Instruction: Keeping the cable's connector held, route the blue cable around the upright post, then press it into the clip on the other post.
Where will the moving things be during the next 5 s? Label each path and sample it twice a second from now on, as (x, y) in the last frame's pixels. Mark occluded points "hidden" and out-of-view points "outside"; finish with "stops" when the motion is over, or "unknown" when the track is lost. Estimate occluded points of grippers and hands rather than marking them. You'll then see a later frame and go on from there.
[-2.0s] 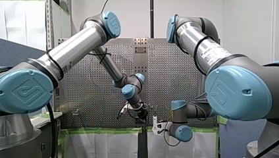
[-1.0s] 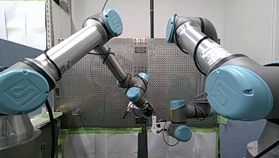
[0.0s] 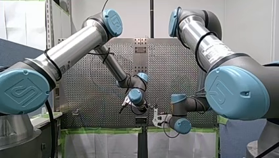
robot's left gripper: (146, 109) (142, 107) (141, 109) (139, 115) (140, 114) (142, 113) (145, 116) (147, 115) (149, 112) (149, 109) (148, 108)
robot's right gripper: (164, 117) (170, 108) (175, 109) (178, 111) (181, 111) (184, 116) (183, 118) (183, 112) (182, 111) (182, 109) (182, 113)

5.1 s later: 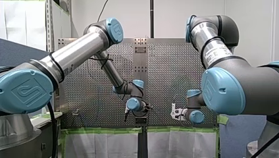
robot's left gripper: (148, 108) (147, 113) (148, 112) (148, 108) (147, 110) (145, 110) (143, 108) (142, 108) (143, 106) (142, 108) (144, 103)
robot's right gripper: (182, 113) (182, 112) (182, 111) (183, 109) (182, 113) (182, 112) (182, 109) (183, 107) stops

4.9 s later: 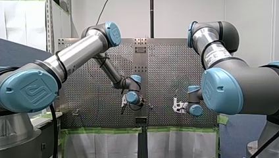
robot's left gripper: (142, 103) (145, 105) (144, 107) (147, 109) (149, 110) (150, 109) (150, 109) (148, 103) (145, 94) (139, 90) (134, 87)

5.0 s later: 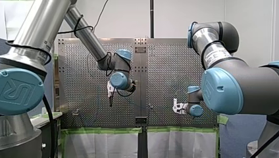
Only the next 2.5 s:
robot's left gripper: (134, 87) (128, 84) (122, 81) stops

